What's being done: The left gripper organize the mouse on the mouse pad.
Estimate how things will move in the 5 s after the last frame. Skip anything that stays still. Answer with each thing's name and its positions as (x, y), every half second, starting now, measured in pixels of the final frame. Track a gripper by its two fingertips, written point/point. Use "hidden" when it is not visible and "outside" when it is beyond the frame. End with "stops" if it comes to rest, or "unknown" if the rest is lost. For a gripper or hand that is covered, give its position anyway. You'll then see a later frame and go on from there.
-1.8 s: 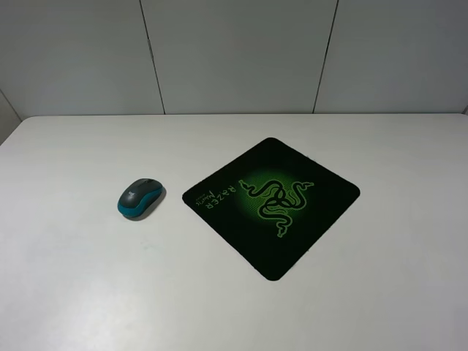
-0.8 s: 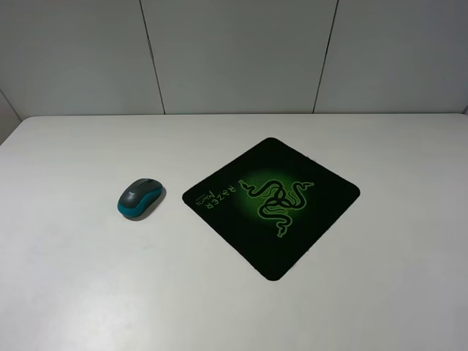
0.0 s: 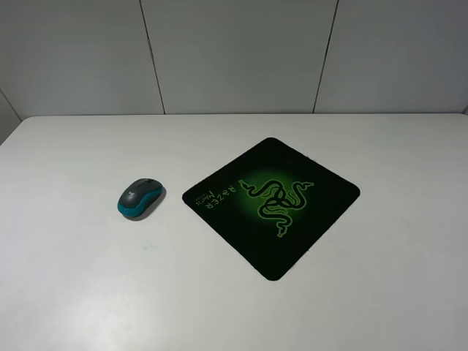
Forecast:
gray and teal mouse: (140, 198) (140, 198) (140, 198) (140, 198) (140, 198) (140, 198) (140, 198) (140, 199) (141, 200) (136, 196) (130, 176)
left gripper: outside outside (14, 142)/(73, 155) (66, 154)/(123, 166) (91, 174)/(142, 190) (106, 184)/(153, 200) (118, 193)/(163, 208) (125, 197)/(163, 211) (129, 198)/(156, 208) (124, 195)/(151, 206) (117, 176)/(145, 187)

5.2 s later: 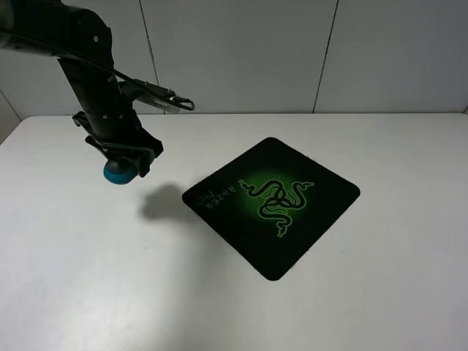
gray and teal mouse: (127, 165) (146, 144) (190, 146) (234, 148) (261, 164) (260, 191) (261, 193) stops
left gripper: (114, 165)/(143, 175) (131, 143)/(163, 153) (176, 145)/(207, 155) (220, 146)/(251, 156) (248, 162)/(278, 174) (247, 189)/(275, 202) (246, 190)/(278, 204) (240, 185)/(284, 207) (240, 180)/(286, 204) (233, 164)/(280, 191) (214, 139)/(266, 169)

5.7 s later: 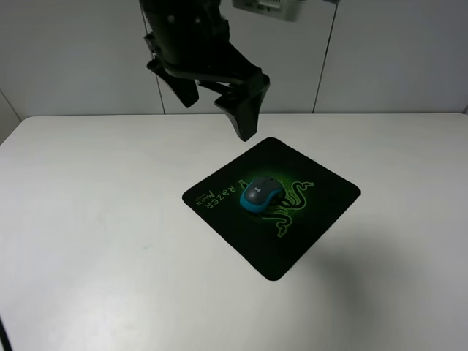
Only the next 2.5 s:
left gripper: (189, 105)/(246, 139) (45, 122)/(139, 167) outside outside outside outside

